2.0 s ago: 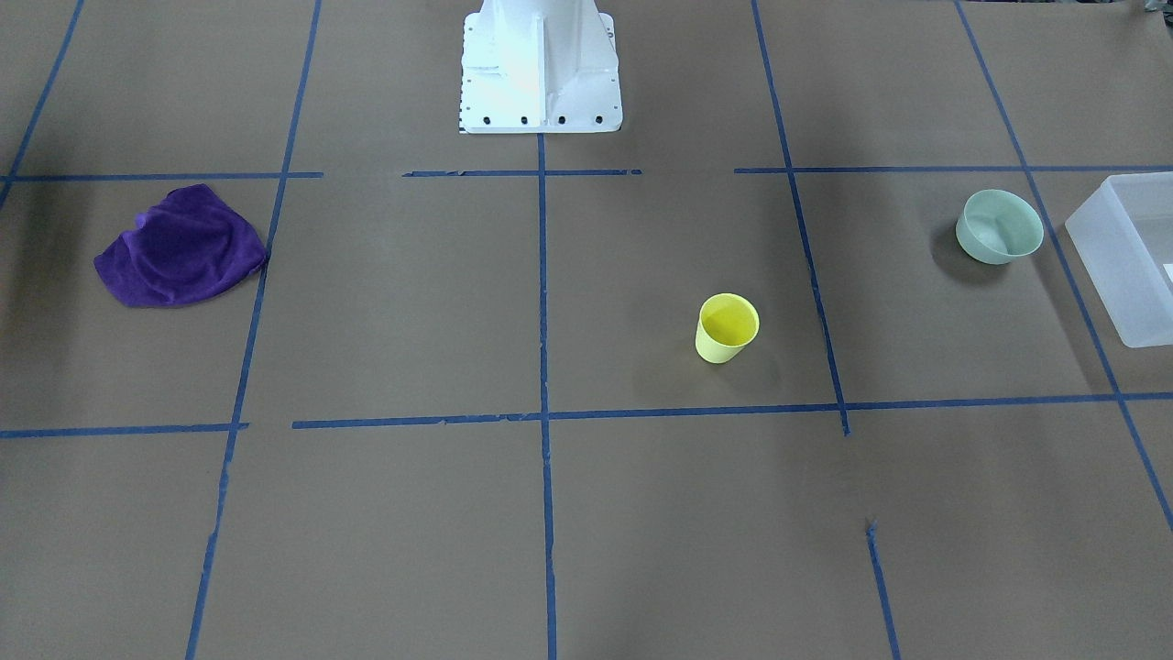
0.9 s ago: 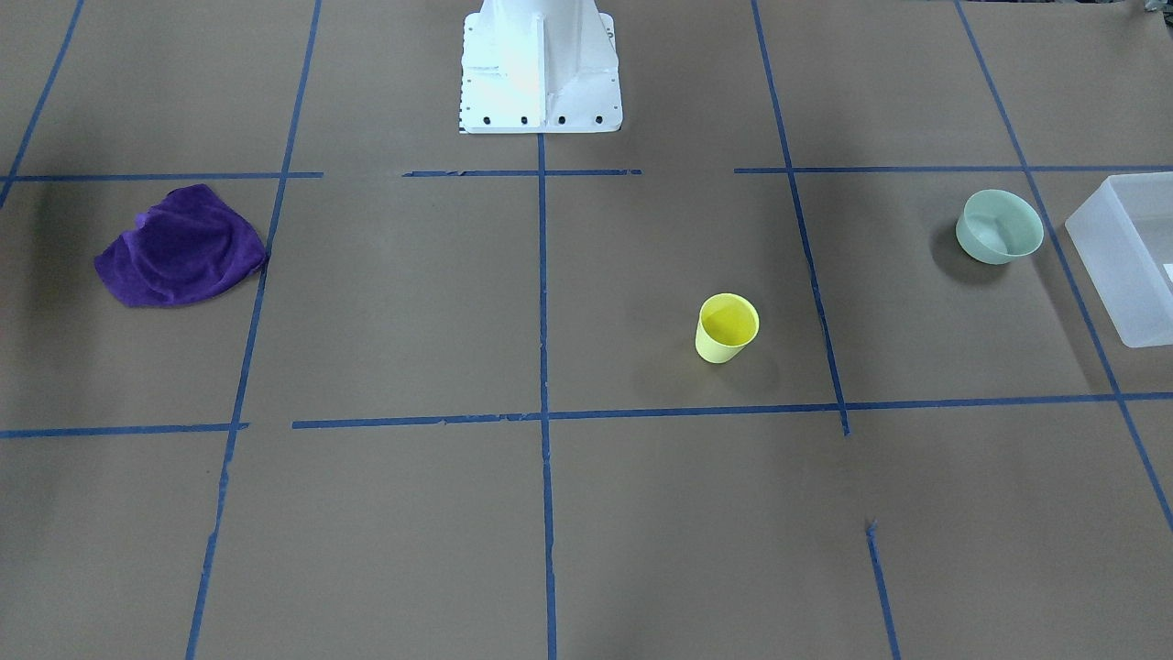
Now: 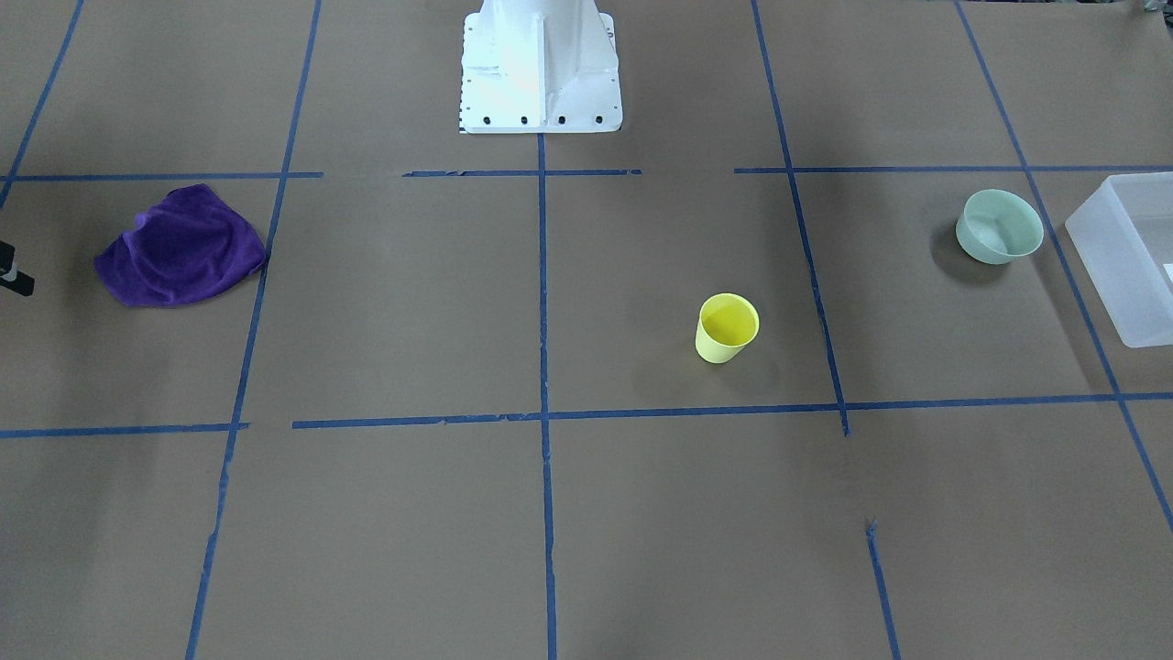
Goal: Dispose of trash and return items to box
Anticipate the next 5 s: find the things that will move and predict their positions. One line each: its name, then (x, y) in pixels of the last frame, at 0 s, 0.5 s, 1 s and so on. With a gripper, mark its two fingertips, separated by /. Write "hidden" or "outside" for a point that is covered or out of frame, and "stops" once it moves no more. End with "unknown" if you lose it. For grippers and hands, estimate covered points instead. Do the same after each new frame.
robot's left gripper: outside outside outside/(1160, 193) (1052, 234)/(999, 199) (901, 267)/(850, 236) (811, 324)/(750, 308) (782, 334)/(720, 324) (776, 330)/(718, 320) (773, 332)/(720, 323) (761, 337)/(728, 332) (750, 336)/(747, 335)
robot's right gripper: (48, 288)/outside (149, 270)/(90, 274) (148, 254)/(92, 255) (119, 260)/(63, 261) (101, 262)/(46, 264) (103, 270)/(48, 272) stops

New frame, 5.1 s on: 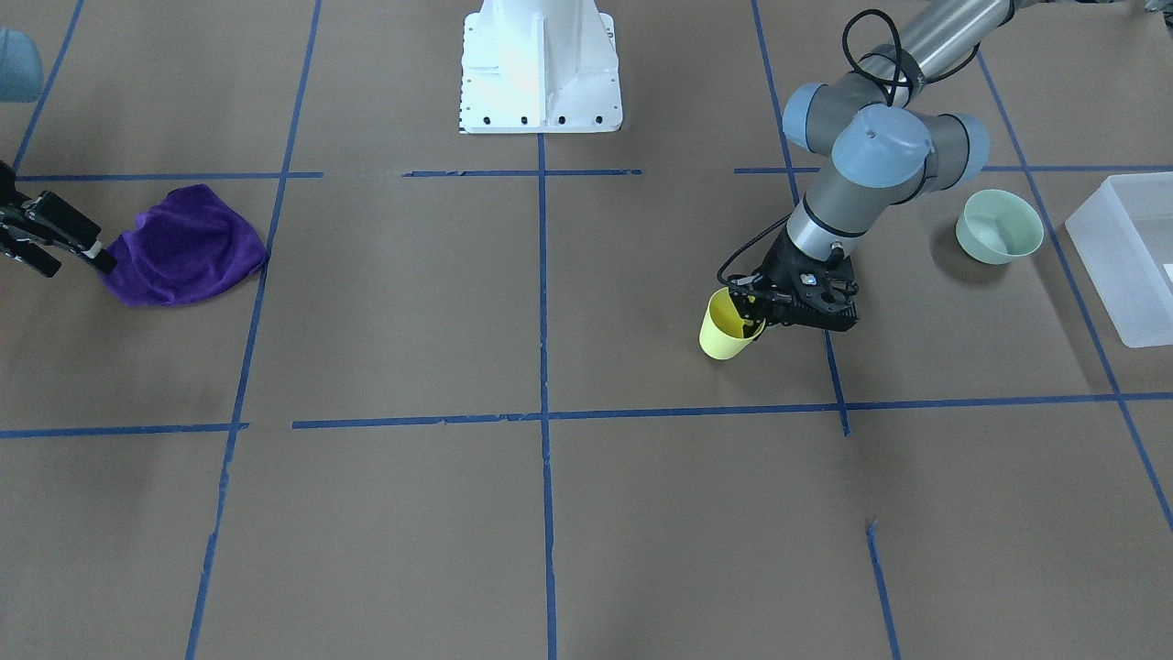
yellow cup: (728, 325) hidden hidden hidden hidden (1169, 270) (1166, 261) (1160, 266) stops
robot's left gripper: (756, 336)/(753, 335) (910, 310)/(907, 309) outside outside outside outside outside outside outside outside outside
robot's right gripper: (104, 277)/(50, 278) (104, 275)/(50, 277) (89, 277)/(34, 278) (75, 275)/(18, 279) (77, 276)/(20, 280) (78, 276)/(21, 280) (79, 277)/(22, 281) (78, 277)/(21, 280) (79, 277)/(22, 281) (81, 270)/(25, 273) (156, 258)/(104, 256)

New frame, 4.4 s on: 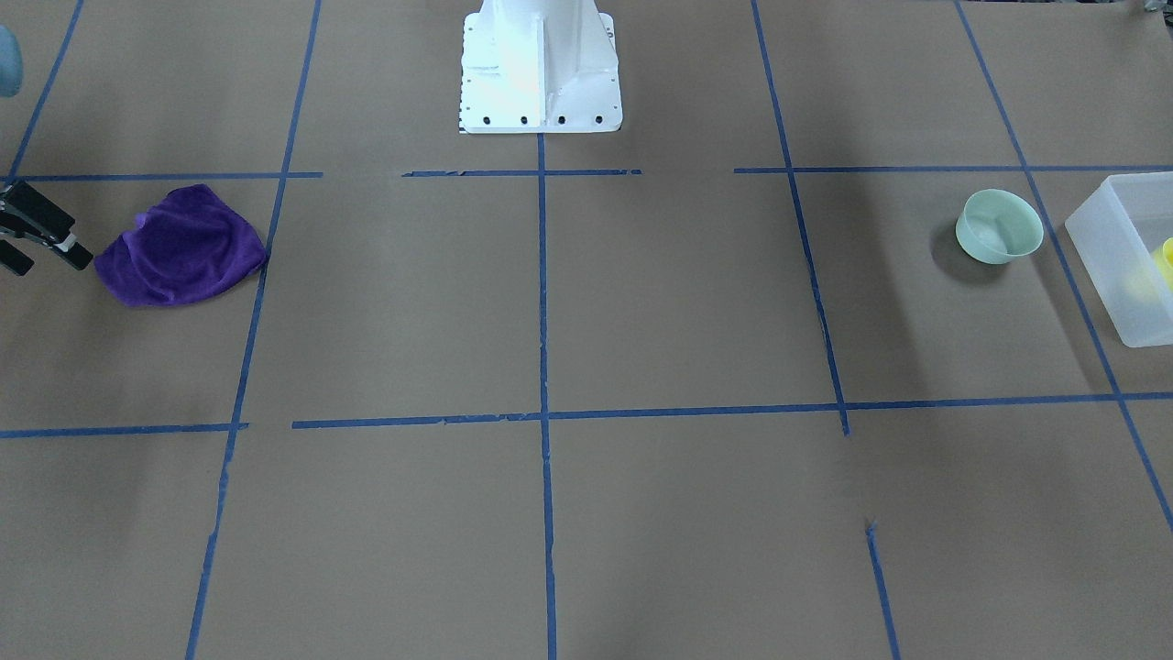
purple cloth: (180, 247) (180, 247) (180, 247) (180, 247) (180, 247) (180, 247) (151, 250) (59, 259) hidden hidden hidden
robot's left gripper: outside outside outside/(1140, 252) outside/(1131, 252) outside/(1128, 253) outside/(1126, 253) outside/(1115, 255) (1113, 277)/(1049, 264) (1036, 250)/(979, 243) (1027, 242)/(972, 236) (1025, 229)/(970, 224)
robot's right gripper: (79, 273)/(23, 277) (139, 256)/(87, 255) (184, 255)/(131, 250) (185, 243)/(131, 238) (169, 241)/(114, 235) (171, 240)/(118, 233) (156, 246)/(141, 244) (34, 236)/(33, 236) outside outside outside

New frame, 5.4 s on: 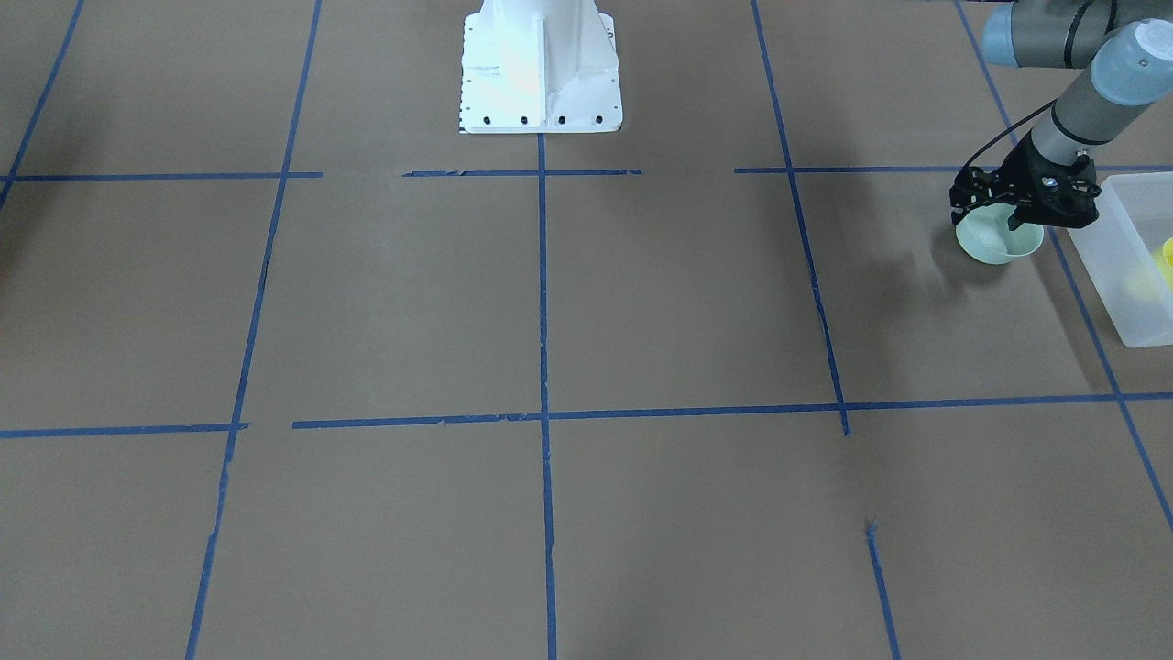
robot's left gripper: (1007, 224)/(955, 218) (987, 228)/(942, 221) (973, 235)/(951, 232) (983, 241)/(981, 240) (1170, 247)/(1168, 247) outside outside outside outside outside outside/(1125, 257)
robot's right gripper: outside outside outside outside (14, 259)/outside (22, 259)/outside (30, 258)/outside (30, 258)/outside (28, 257)/outside outside outside

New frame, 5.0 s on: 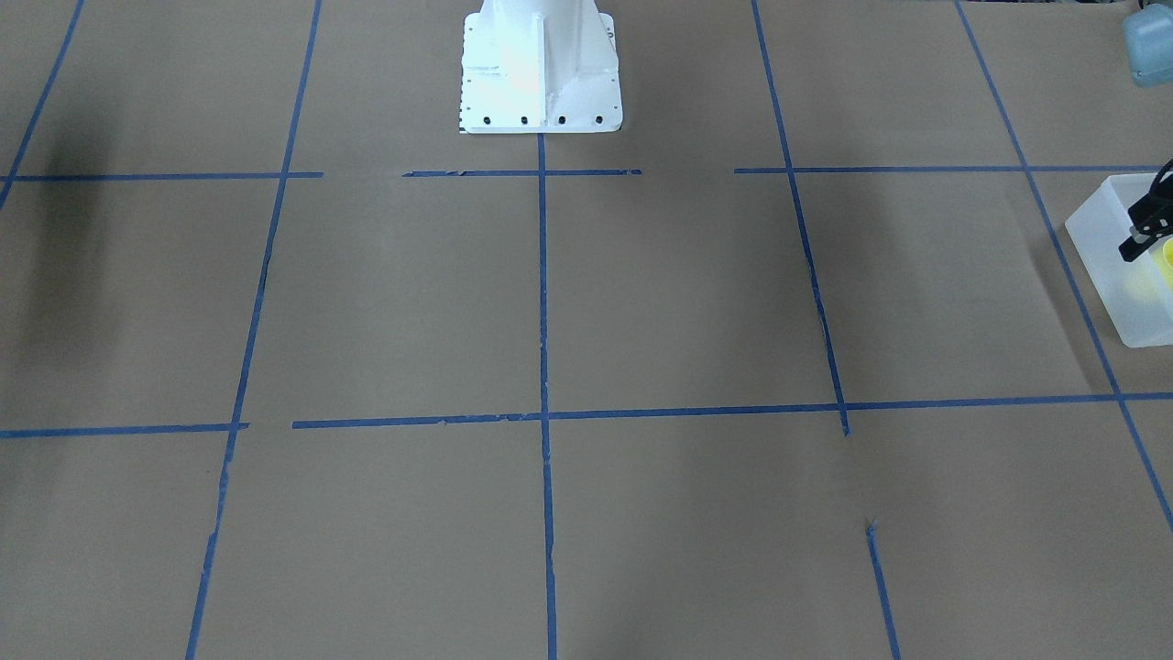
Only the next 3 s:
robot's left gripper: outside/(1130, 258) (1113, 253)/(1047, 234) (1081, 277)/(1017, 254) (1090, 275)/(1023, 250) outside/(1112, 257) outside/(1136, 269) outside/(1158, 272)

